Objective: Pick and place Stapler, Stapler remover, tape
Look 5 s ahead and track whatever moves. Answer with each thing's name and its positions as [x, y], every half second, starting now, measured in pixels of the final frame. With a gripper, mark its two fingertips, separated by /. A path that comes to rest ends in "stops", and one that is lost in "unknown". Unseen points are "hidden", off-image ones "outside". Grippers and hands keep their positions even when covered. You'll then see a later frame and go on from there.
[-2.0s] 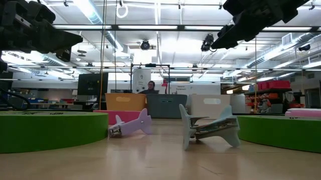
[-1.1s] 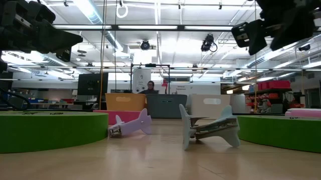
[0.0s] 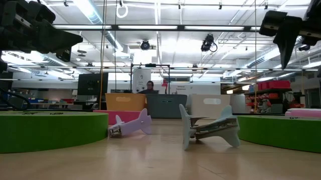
robot's right gripper: [319, 78]/[283, 69] [316, 81]/[279, 69] [307, 47]/[267, 39] [309, 48]/[268, 40] [315, 49]/[273, 40] outside/[305, 48] outside/[305, 62] outside/[289, 73] outside/[289, 73] outside/[293, 97] outside/[282, 101]

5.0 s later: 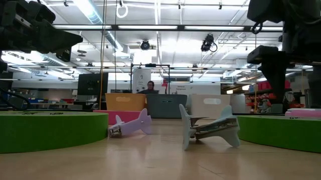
pink stapler: [307, 116] [308, 116] [310, 116] [311, 116] [312, 116] [310, 98] [302, 76] [203, 39] [173, 42] [172, 50] [171, 58]
robot's right gripper: outside/[282, 101] outside/[288, 114] outside/[291, 124] outside/[295, 124] outside/[297, 123] [319, 103]/[292, 100] [303, 92]/[275, 88] [229, 60]/[214, 58] [196, 57]/[189, 56] [186, 68]/[187, 68] [180, 65]/[187, 69]

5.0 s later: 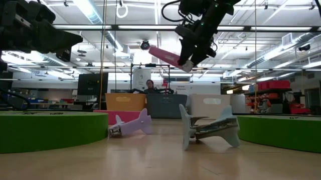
pink stapler: [171, 58] [173, 65] [168, 60] [166, 59] [164, 57] [162, 56] [162, 56] [162, 56] [164, 58] [166, 62] [167, 72]
robot's right gripper: [180, 65]/[187, 69] [180, 70]/[188, 74] [178, 69]/[183, 71] [177, 69]/[182, 70] [175, 67]/[180, 69] [173, 66]/[179, 68] [173, 66]/[178, 68] [173, 65]/[178, 68] [172, 64]/[177, 67] [171, 63]/[178, 68] [170, 81]/[178, 85]

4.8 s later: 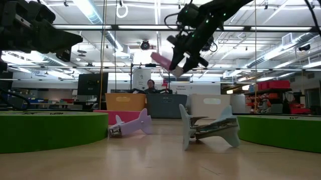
pink stapler: [167, 64] [166, 84] [169, 84] [167, 90] [167, 91] hidden hidden hidden hidden hidden hidden
robot's right gripper: [170, 70]/[178, 75] [169, 88]/[179, 93] [172, 90]/[181, 93] [171, 96]/[181, 99] [171, 97]/[181, 100] [168, 95]/[182, 100] [164, 82]/[176, 89] [157, 67]/[168, 74] [151, 61]/[160, 68] [168, 64]/[166, 69] [198, 67]/[182, 72]

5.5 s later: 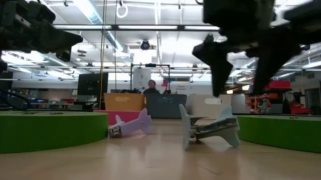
green tape roll: [291, 132] [291, 132] [291, 132] [291, 132] [291, 132] [291, 132] [287, 129] [270, 112] [253, 96] [224, 76] [176, 52]
robot's right gripper: [254, 96]/[218, 97] [270, 124]/[233, 117] [263, 121]/[230, 115] [263, 120]/[240, 117] [258, 119]/[243, 117] [269, 126]/[238, 122] [266, 131]/[241, 127] [257, 128]/[243, 126] [245, 118]/[234, 117] [192, 73]/[188, 75] [160, 47]/[160, 49]

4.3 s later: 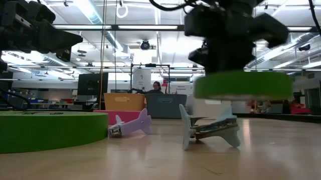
green tape roll: [243, 86] [195, 62] [155, 41] [150, 36] [144, 31] [139, 18] [135, 7] [133, 2] stops
robot's left gripper: [81, 40]/[81, 40] [81, 40]/[81, 40] [81, 40]/[81, 40] [81, 40]/[81, 40] [81, 38]/[81, 37] [78, 6]/[78, 6] [89, 13]/outside outside outside outside outside
robot's right gripper: [216, 93]/[209, 94] [168, 52]/[166, 54] [157, 45]/[159, 46] [154, 39]/[157, 39] [150, 33]/[153, 33] [142, 22]/[145, 24] [140, 13]/[143, 16] [134, 0]/[137, 5] outside/[136, 1] stops

